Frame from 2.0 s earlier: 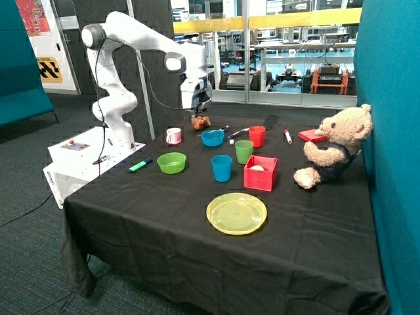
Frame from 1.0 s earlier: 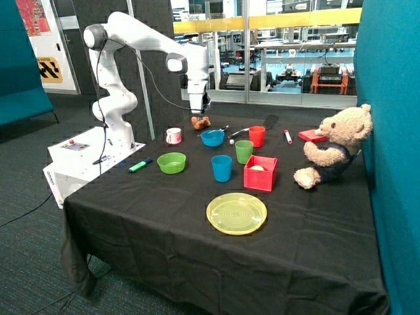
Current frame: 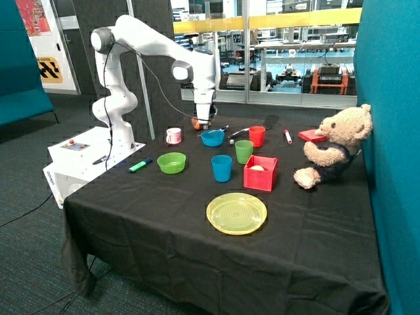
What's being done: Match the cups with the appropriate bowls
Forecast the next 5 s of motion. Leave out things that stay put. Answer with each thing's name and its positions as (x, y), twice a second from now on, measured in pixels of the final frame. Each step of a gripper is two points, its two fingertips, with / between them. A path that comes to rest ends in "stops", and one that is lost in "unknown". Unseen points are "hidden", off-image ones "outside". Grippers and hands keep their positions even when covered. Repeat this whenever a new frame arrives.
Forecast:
gripper: (207, 128)/(208, 125) (212, 132)/(213, 129) (213, 136)/(214, 133) (216, 143)/(217, 139) (219, 146)/(220, 143) (219, 146)/(221, 142) (215, 148)/(217, 144) (213, 153)/(215, 149) (212, 158)/(214, 154) (217, 157)/(218, 153) (219, 155)/(220, 151)

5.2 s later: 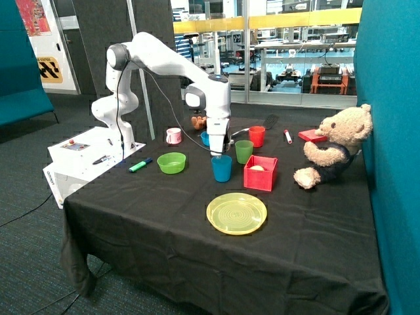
blue cup: (222, 168) (222, 168) (222, 168) (221, 168) (219, 168) (218, 166) (217, 162) (214, 151) (215, 140) (216, 131) (217, 124)
gripper: (218, 157)/(219, 153) (218, 160)/(218, 156) (219, 161)/(220, 157) (220, 159)/(220, 158) (219, 159)/(219, 158) (218, 157)/(218, 156) (217, 152)/(217, 152) (215, 142)/(215, 142) (213, 131)/(213, 131) (214, 122)/(214, 122) (215, 116)/(215, 116)

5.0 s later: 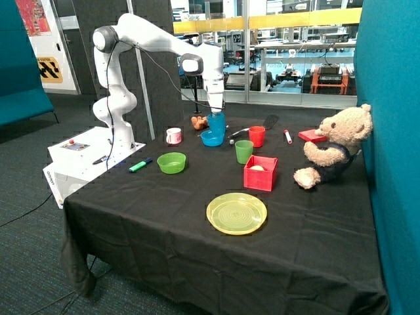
blue cup: (217, 124) (215, 119) (215, 118) (215, 120) (213, 124) (210, 127) (209, 130) (209, 130) (211, 132) (214, 135) (213, 135)
gripper: (215, 116)/(215, 116) (213, 113)/(213, 112) (213, 111)/(213, 111) (213, 113)/(213, 113) (212, 117)/(212, 116) (208, 120)/(208, 120) (207, 123)/(206, 122) (207, 124)/(207, 124) stops

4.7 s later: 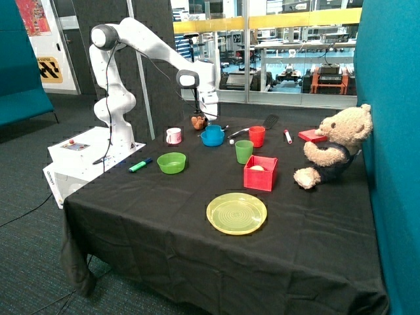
gripper: (210, 125)/(208, 122) (211, 123)/(209, 120) (214, 120)/(212, 116) (216, 121)/(217, 118) (212, 125)/(215, 122) (204, 126)/(210, 123) (198, 129)/(206, 125) (197, 133)/(206, 130) (199, 136)/(209, 132) (204, 137)/(213, 133) (213, 136)/(222, 132)

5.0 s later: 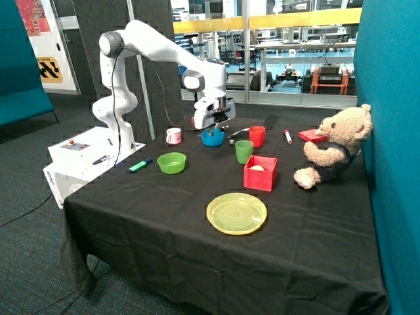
gripper: (212, 135)/(221, 132) (221, 139)/(230, 136) (225, 142)/(233, 138) (224, 143)/(233, 140) (226, 144)/(235, 140) (229, 145)/(238, 141) (231, 148)/(239, 144) (231, 150)/(240, 146) (230, 153)/(238, 149) (234, 152)/(234, 152) (233, 151)/(233, 151)

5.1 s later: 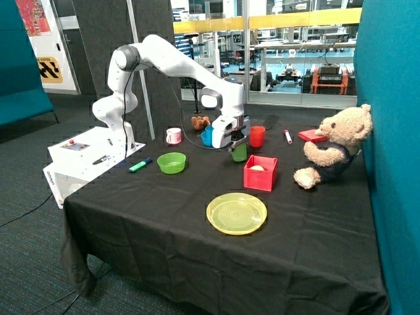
green cup: (238, 150) (236, 150) (235, 147) (229, 142) (220, 135) (213, 131) (206, 127) (201, 127) (194, 129) (183, 132) (171, 137)
gripper: (232, 151)/(233, 151) (231, 151)/(231, 151) (230, 148)/(230, 148) (224, 142)/(224, 142) (215, 136)/(215, 136) (208, 130)/(209, 129) (200, 127)/(201, 127) (197, 127)/(197, 127) (189, 129)/(190, 129) (177, 132)/(178, 131) (163, 136)/(164, 136)

